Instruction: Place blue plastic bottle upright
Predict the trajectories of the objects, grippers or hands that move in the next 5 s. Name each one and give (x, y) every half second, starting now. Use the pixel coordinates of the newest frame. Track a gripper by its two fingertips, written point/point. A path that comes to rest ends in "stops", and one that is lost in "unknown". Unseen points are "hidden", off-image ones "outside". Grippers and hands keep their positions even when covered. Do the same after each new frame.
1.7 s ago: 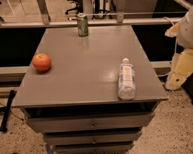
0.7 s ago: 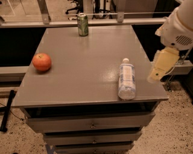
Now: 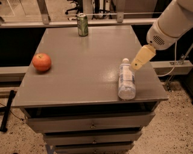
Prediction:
clear plastic bottle with blue and white label: (127, 80) (127, 80) (127, 80) (127, 80) (127, 80) (127, 80) (127, 80) (127, 80) (127, 80) (128, 79) (130, 74)
robot gripper with yellow fingers: (132, 69)/(152, 38) (124, 68)/(150, 44) (119, 68)/(148, 48) (116, 69)/(146, 51) (114, 66)/(149, 55) (111, 61)/(151, 60) (107, 60)/(149, 64) (104, 64)/(146, 69) (108, 72)/(142, 74) (116, 73)/(138, 73) (120, 69)/(138, 67)

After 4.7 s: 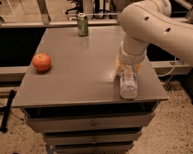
clear plastic bottle with blue and white label: (128, 79) (130, 72) (133, 64) (132, 56) (127, 48) (122, 40) (120, 34) (121, 30) (115, 28) (111, 33) (106, 37)
robot gripper with yellow fingers: (119, 74)/(136, 72) (121, 66)/(138, 64) (122, 58)/(140, 56) (122, 49)/(138, 47) (117, 40)/(130, 37) (113, 30)/(122, 27) (112, 24)/(119, 21) (112, 20)/(120, 17) (106, 18)/(115, 14) (102, 27)/(112, 20) (98, 36)/(109, 26)

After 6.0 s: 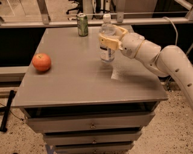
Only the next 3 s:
clear plastic bottle with blue and white label: (107, 40) (108, 41) (108, 43) (108, 43) (109, 44) (109, 45) (107, 44)
robot gripper with yellow fingers: (100, 38)/(112, 29) (101, 39)/(112, 30) (100, 41)/(112, 31) (99, 43)/(113, 31) (97, 48)/(115, 29) (98, 52)/(120, 28) (107, 51)/(132, 25)

